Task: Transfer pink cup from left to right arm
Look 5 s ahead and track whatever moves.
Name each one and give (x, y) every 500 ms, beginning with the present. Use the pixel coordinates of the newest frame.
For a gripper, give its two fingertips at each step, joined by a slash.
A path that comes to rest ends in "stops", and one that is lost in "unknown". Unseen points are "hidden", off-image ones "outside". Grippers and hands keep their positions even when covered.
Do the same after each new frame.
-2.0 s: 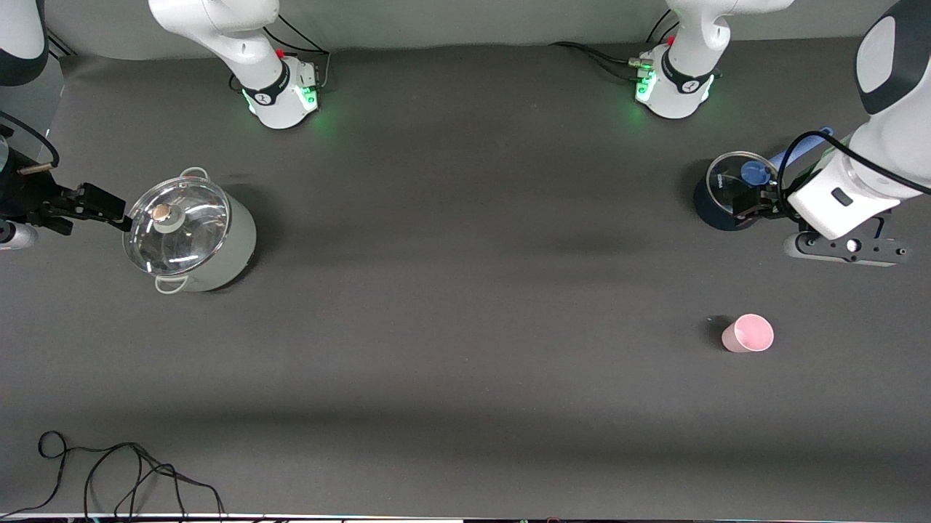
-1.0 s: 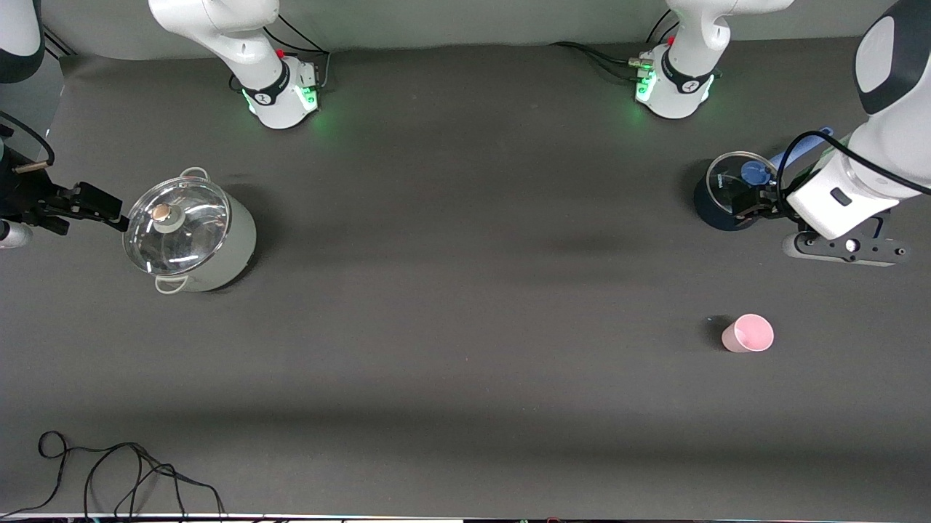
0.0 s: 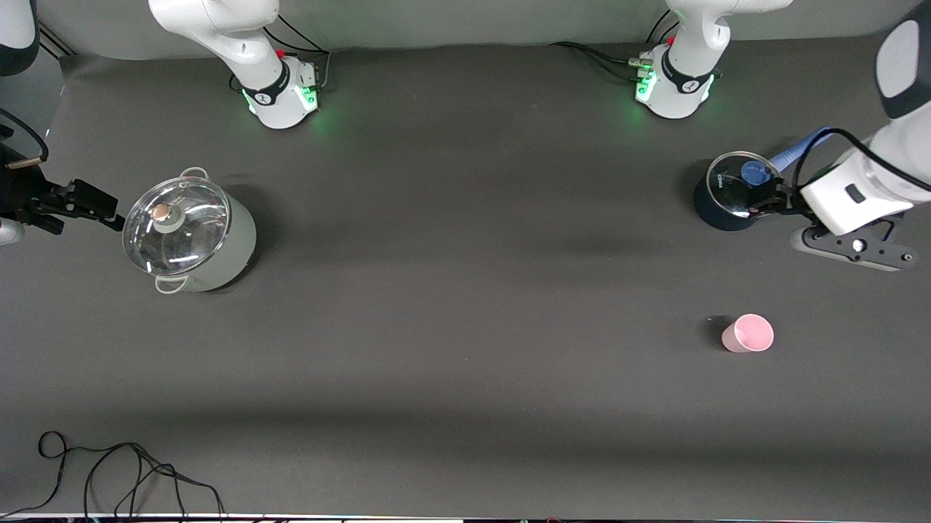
robot's left gripper: (751, 214)/(809, 227) (791, 224)/(839, 261) (816, 251)/(851, 299) (816, 276)/(838, 324) (812, 287)/(828, 333) (783, 294)/(795, 335) (756, 295)/(766, 334) (748, 307)/(761, 345) (738, 314)/(752, 351) (728, 322)/(742, 360) (717, 324)/(731, 362)

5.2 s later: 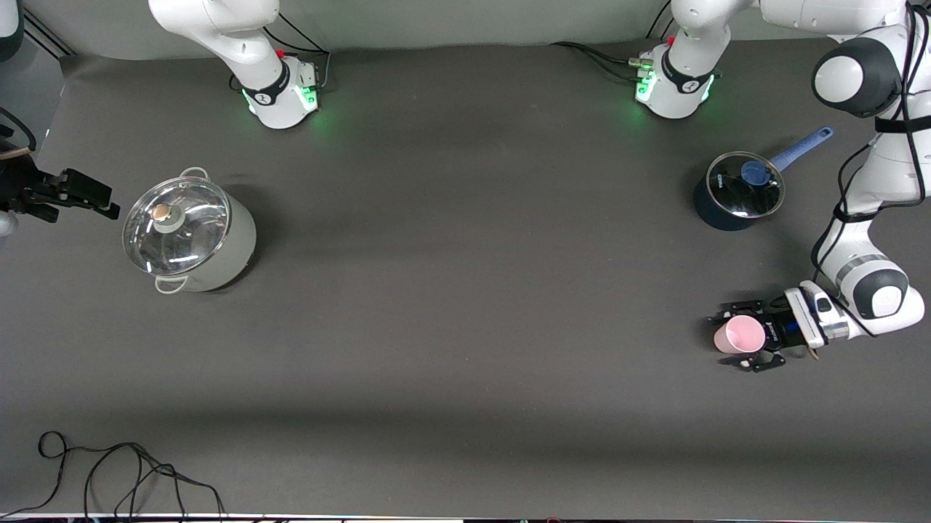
pink cup: (739, 336) (732, 337) (713, 344) (651, 360) (569, 376) (499, 371) (432, 335) (369, 286) (348, 263) (341, 258) (340, 259)
robot's left gripper: (714, 325)/(727, 362) (704, 336)/(713, 360) (693, 340)/(700, 364) (626, 353)/(632, 381) (544, 374)/(551, 403) (478, 367)/(489, 397) (418, 341)/(433, 370) (354, 288)/(369, 316) (331, 263)/(348, 289) stops
robot's right gripper: (58, 217)/(115, 214) (59, 217)/(115, 215) (60, 218)/(116, 215) (69, 216)/(122, 221) (83, 201)/(123, 228) (87, 198)/(120, 231) (89, 198)/(122, 231) (124, 202)/(156, 236) (169, 198)/(195, 236) (220, 200)/(245, 236) (258, 215)/(286, 252)

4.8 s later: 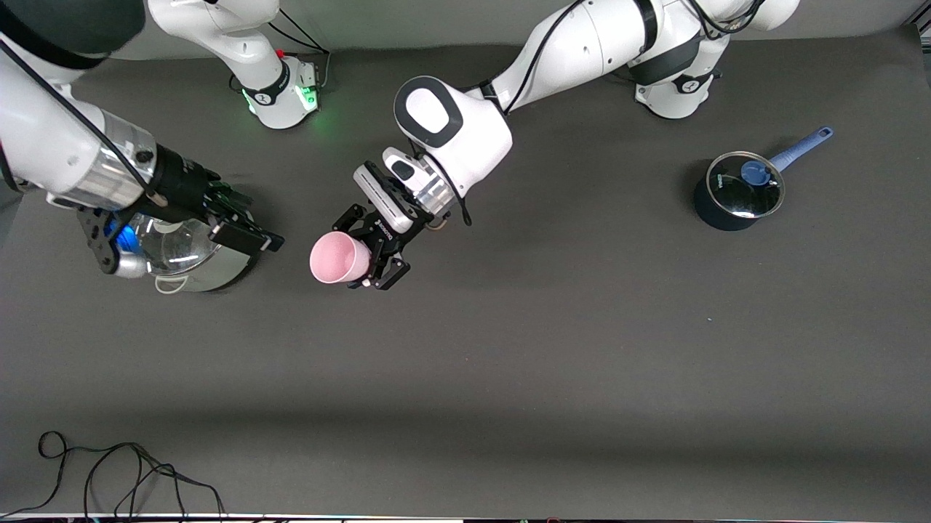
pink cup: (340, 259) (340, 259) (340, 259) (340, 259) (340, 259) (340, 259) (335, 262) (295, 299) (177, 334) (97, 327) (92, 317)
robot's left gripper: (328, 265)/(346, 290) (328, 266)/(346, 291) (327, 266)/(345, 290) (327, 265)/(345, 290) (327, 266)/(345, 291) (328, 266)/(346, 291) (321, 251)/(351, 289) (321, 250)/(353, 291) (349, 275)/(380, 321) (383, 273)/(406, 327) (463, 269)/(477, 330)
robot's right gripper: (251, 207)/(278, 244) (272, 221)/(300, 258) (297, 226)/(328, 262) (308, 227)/(336, 258) (324, 242)/(328, 246) (325, 243)/(326, 244) (321, 246)/(322, 247) (281, 284)/(282, 285) (164, 317)/(165, 318) (73, 318)/(75, 318) (63, 315)/(64, 315)

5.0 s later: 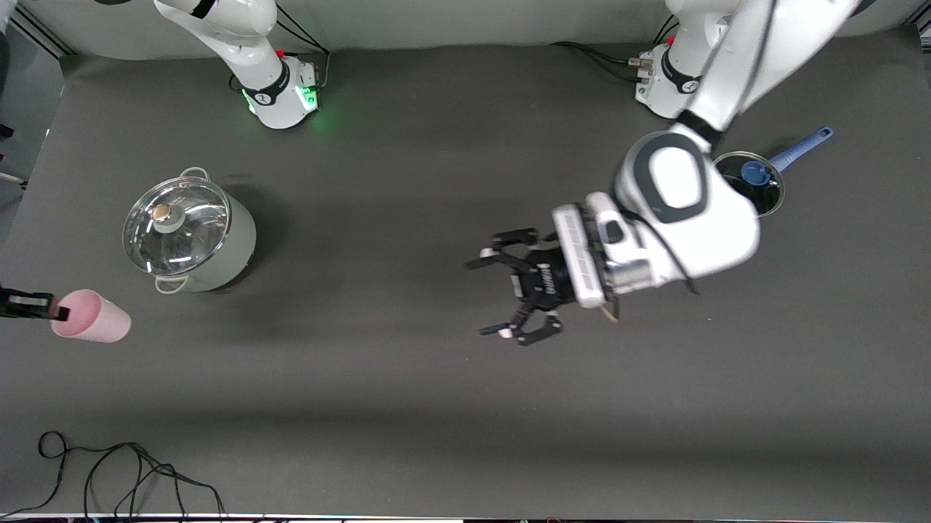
pink cup: (92, 317) (138, 346) (169, 359) (179, 366) stops
robot's left gripper: (467, 269)/(480, 330) (643, 231)/(641, 295) (746, 194)/(748, 257) (780, 165)/(810, 220) (786, 194)/(841, 222) (766, 221)/(830, 237) (762, 218)/(828, 229) (758, 217)/(823, 228) (749, 216)/(814, 228) (735, 217)/(800, 227) (739, 219)/(804, 226)
robot's right gripper: (64, 315)/(66, 315) (117, 349)/(118, 348) (151, 363)/(152, 363) (157, 367)/(158, 367) (150, 369)/(165, 367) (129, 367)/(168, 361) (63, 315)/(111, 308) (21, 252)/(75, 246) (44, 219)/(96, 213) (40, 224)/(95, 220) (24, 224)/(82, 222)

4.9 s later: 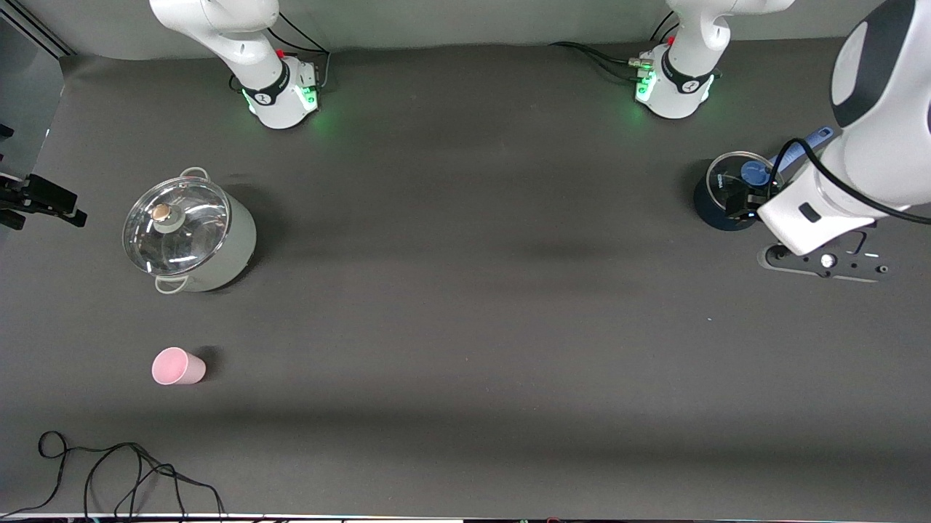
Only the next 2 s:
robot's left gripper: (740, 219)/(805, 226) (749, 226)/(812, 236) (747, 229)/(809, 239) (760, 229)/(822, 242) (756, 231)/(818, 245)
robot's right gripper: (25, 224)/(82, 222) (35, 226)/(91, 226) (45, 228)/(102, 225) (45, 227)/(103, 224) (51, 222)/(107, 218)

